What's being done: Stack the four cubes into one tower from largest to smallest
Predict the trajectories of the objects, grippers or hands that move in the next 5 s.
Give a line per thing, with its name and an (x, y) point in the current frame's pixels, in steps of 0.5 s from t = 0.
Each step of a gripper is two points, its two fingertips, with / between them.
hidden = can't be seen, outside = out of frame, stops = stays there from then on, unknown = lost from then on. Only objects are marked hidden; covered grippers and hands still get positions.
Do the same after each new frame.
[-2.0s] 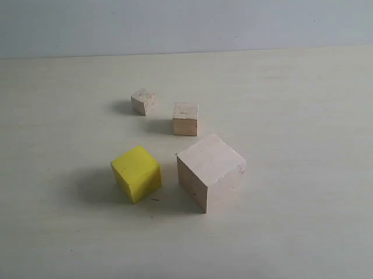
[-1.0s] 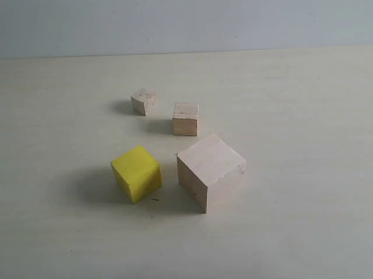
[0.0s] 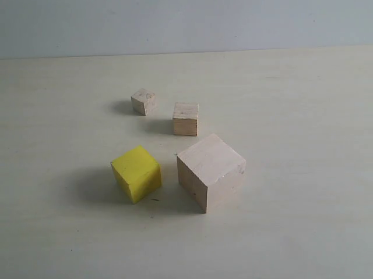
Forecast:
large wooden cube: (211, 173) (211, 173) (211, 173) (211, 173) (211, 173) (211, 173) (211, 173) (198, 156) (189, 145) (188, 138) (188, 135)
robot's left gripper: outside outside (25, 89)/(31, 91) (25, 113)/(31, 114) (22, 123)/(28, 125) (20, 133)/(25, 135) (19, 133)/(25, 135) (19, 134)/(25, 136) (15, 145)/(21, 147) (16, 142)/(22, 144) (15, 146)/(21, 148)
robot's right gripper: outside outside (308, 127)/(308, 127) (287, 115)/(293, 114) (223, 149)/(259, 133) (227, 185)/(254, 168) (228, 197)/(256, 180) (206, 165)/(234, 153) (184, 145)/(213, 139) (181, 132)/(210, 126) (174, 108)/(203, 101)

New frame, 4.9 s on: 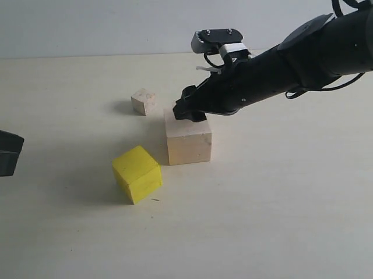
medium wooden cube: hidden hidden (185, 117) (185, 117) (185, 117) (185, 117) (189, 116) (208, 106) (237, 88) (268, 114) (292, 160)
robot's left gripper: (16, 144)/(21, 147) (59, 171)/(66, 175) (80, 141)/(118, 160) (84, 142)/(121, 161) (82, 150)/(118, 172) (82, 150)/(118, 173) (82, 150)/(118, 173) (82, 150)/(118, 173) (82, 150)/(118, 173) (81, 141)/(118, 163) (100, 140)/(132, 164)
robot's right gripper: (174, 116)/(202, 109) (194, 114)/(226, 106) (202, 76)/(237, 67) (163, 38)/(197, 39) (168, 76)/(199, 76) (170, 99)/(200, 98) (172, 111)/(200, 110) (196, 105)/(221, 99) (219, 80)/(245, 80) (247, 102)/(277, 101) (272, 154)/(306, 155)

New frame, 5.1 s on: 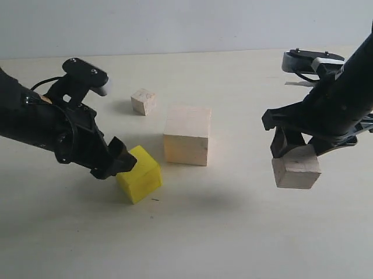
medium wooden cube: (295, 167) (285, 167) (278, 166) (272, 164) stops
yellow cube: (136, 174) (136, 174) (136, 174) (136, 174) (136, 174) (137, 163) (151, 117) (171, 73) (171, 93) (188, 94) (185, 96)
robot's left gripper: (104, 141)/(135, 167) (121, 155)/(147, 186) (121, 154)/(147, 184) (121, 154)/(147, 184) (122, 152)/(146, 184) (125, 163)/(143, 189) (134, 102)/(158, 127) (161, 72)/(195, 79) (155, 96)/(191, 95) (171, 102)/(208, 100) (169, 99)/(205, 98)
robot's right gripper: (272, 154)/(306, 155) (260, 144)/(291, 145) (258, 155)/(288, 156) (253, 153)/(291, 154) (255, 145)/(295, 147) (265, 132)/(295, 134) (293, 128)/(312, 128) (303, 122)/(323, 121) (303, 122)/(323, 122) (303, 122)/(323, 122) (300, 121)/(320, 121)

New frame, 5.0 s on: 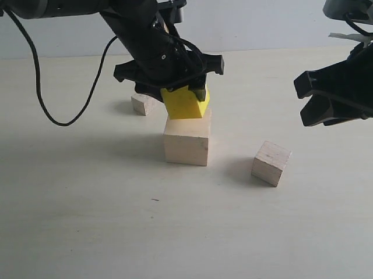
yellow cube: (185, 96) (182, 101) (180, 103) (182, 107) stops
robot's left gripper: (169, 99)/(205, 98) (165, 107)/(200, 105) (164, 107)/(200, 105) (166, 111)/(209, 106) (167, 111)/(211, 106) (171, 112)/(215, 106) (166, 108)/(209, 106) (163, 106)/(206, 107) (162, 95)/(206, 96) (140, 65)/(181, 69) (91, 102)/(129, 121)
robot's right gripper: (300, 121)/(320, 121) (300, 120)/(320, 121) (300, 120)/(320, 121) (300, 120)/(320, 121) (300, 120)/(320, 121) (300, 120)/(320, 121) (300, 120)/(320, 121) (300, 120)/(320, 121) (300, 120)/(320, 121) (300, 121)/(320, 120) (272, 141)/(304, 127)

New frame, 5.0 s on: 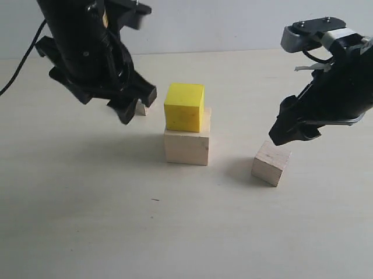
medium wooden cube: (271, 163) (271, 163) (270, 164) (269, 164) (268, 163) (269, 141) (247, 79) (206, 55) (181, 68) (186, 71) (185, 75)
robot's left gripper: (91, 102)/(129, 121) (27, 77)/(66, 99) (10, 112)/(49, 134) (9, 115)/(49, 137) (9, 115)/(49, 137) (9, 115)/(49, 137) (9, 115)/(49, 137) (8, 118)/(47, 140) (8, 119)/(47, 141) (17, 129)/(56, 149) (22, 129)/(61, 148)
robot's right gripper: (272, 141)/(304, 127) (260, 161)/(284, 141) (262, 164)/(280, 148) (262, 165)/(280, 149) (259, 176)/(280, 158) (259, 149)/(280, 137) (241, 74)/(264, 64) (186, 60)/(221, 57) (164, 69)/(200, 70) (172, 67)/(208, 68) (168, 67)/(204, 73)

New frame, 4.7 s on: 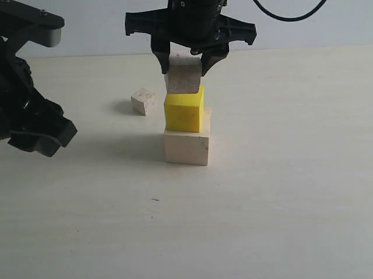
medium wooden cube: (184, 74) (185, 75) (187, 77) (188, 77) (188, 80) (187, 82) (185, 82) (183, 81) (181, 81) stops
robot's right gripper: (166, 70)/(202, 73) (169, 71)/(204, 77) (171, 74)/(206, 81) (171, 74)/(205, 81) (171, 74)/(205, 81) (166, 75)/(205, 83) (165, 77)/(204, 83) (162, 79)/(202, 83) (160, 78)/(200, 80) (159, 81)/(199, 82) (157, 59)/(199, 62)

